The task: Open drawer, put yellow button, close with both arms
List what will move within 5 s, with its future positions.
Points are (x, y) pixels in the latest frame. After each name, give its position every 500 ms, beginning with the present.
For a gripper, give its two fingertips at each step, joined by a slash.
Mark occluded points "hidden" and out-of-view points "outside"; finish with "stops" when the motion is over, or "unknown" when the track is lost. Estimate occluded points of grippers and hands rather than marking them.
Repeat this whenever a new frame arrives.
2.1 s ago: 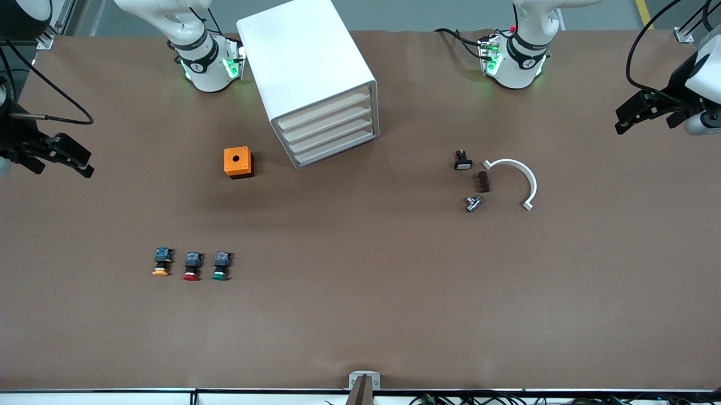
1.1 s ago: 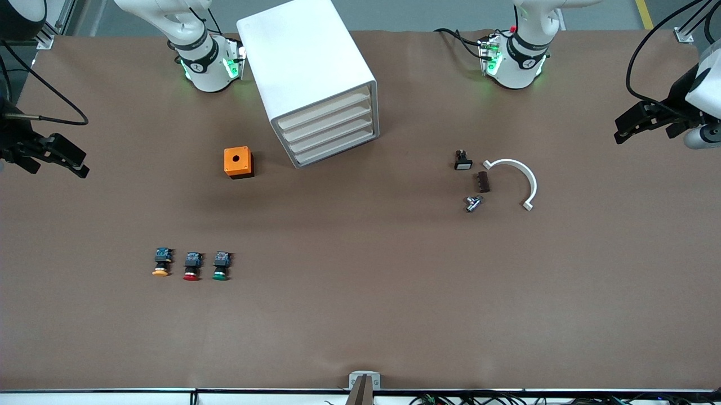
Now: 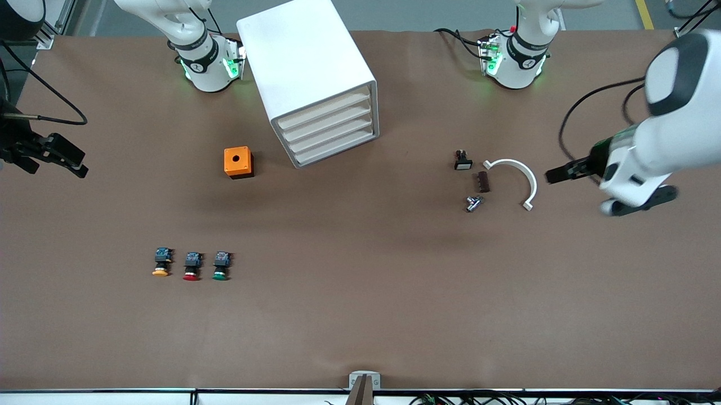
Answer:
yellow push button: (162, 262) (162, 262) (162, 262) (162, 262) (162, 262) (162, 262) (162, 262) (162, 262) (158, 263) (156, 253) (158, 234)
white cabinet drawer: (310, 74) (310, 74) (310, 74) (310, 74) (310, 74) (310, 74) (310, 74) (310, 74) (310, 74) (318, 91) (335, 123)
robot's left gripper: (549, 176)/(584, 165) (485, 194)/(514, 172) (431, 189)/(452, 162) (401, 182)/(415, 150) (381, 171)/(385, 139) (367, 158)/(362, 131) (343, 136)/(338, 118) (333, 125)/(329, 111) (329, 119)/(325, 106) (325, 110)/(324, 107) (353, 157)/(352, 153)
robot's right gripper: (39, 170)/(84, 174) (40, 172)/(85, 176) (66, 195)/(107, 199) (91, 226)/(127, 231) (120, 241)/(152, 245) (131, 240)/(161, 244) (145, 253)/(173, 257) (149, 254)/(173, 257) (156, 255)/(168, 257) (140, 255)/(153, 257) (149, 223)/(163, 229)

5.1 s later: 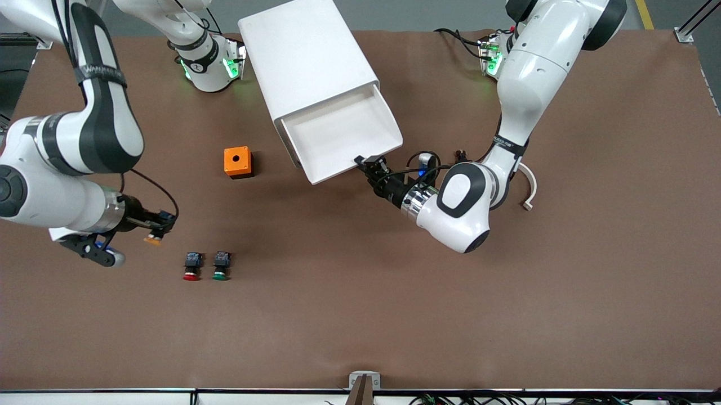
yellow push button: (158, 231) (222, 204) (276, 180) (325, 159) (337, 158) (337, 158) (337, 158) (337, 158) (334, 151) (329, 140) (321, 121)
white cabinet drawer: (338, 128) (334, 128) (333, 128) (333, 128) (333, 128) (333, 128) (333, 128) (333, 128) (330, 121) (325, 108) (316, 86)
robot's left gripper: (355, 161)/(355, 158) (358, 173)/(354, 157) (408, 205)/(399, 178) (494, 238)/(487, 202) (551, 230)/(555, 189) (554, 222)/(579, 193) (487, 224)/(517, 203) (424, 218)/(452, 200) (371, 192)/(399, 176) (345, 163)/(373, 149) (330, 139)/(358, 127)
robot's right gripper: (159, 217)/(172, 224) (225, 190)/(237, 199) (284, 160)/(293, 172) (329, 147)/(336, 160) (342, 145)/(348, 157) (334, 135)/(347, 163) (279, 166)/(304, 190) (220, 194)/(250, 213) (153, 212)/(186, 225) (82, 210)/(121, 215) (46, 181)/(90, 183)

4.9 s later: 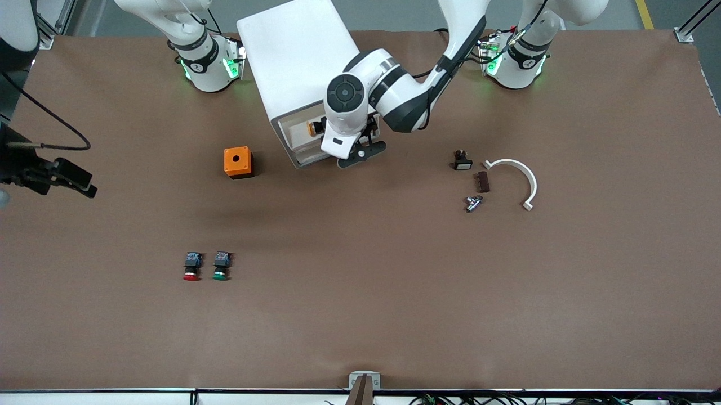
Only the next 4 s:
yellow push button: (323, 126) (317, 113) stops
white cabinet drawer: (319, 92) (312, 78) stops
robot's left gripper: (333, 145)/(362, 132) (325, 131)/(354, 119) (330, 134)/(358, 122) (420, 204)/(448, 182) (558, 208)/(592, 184) (622, 173)/(664, 157) (635, 128)/(680, 118) (606, 114)/(651, 107) (602, 119)/(647, 113)
robot's right gripper: (51, 191)/(94, 194) (48, 165)/(92, 167) stops

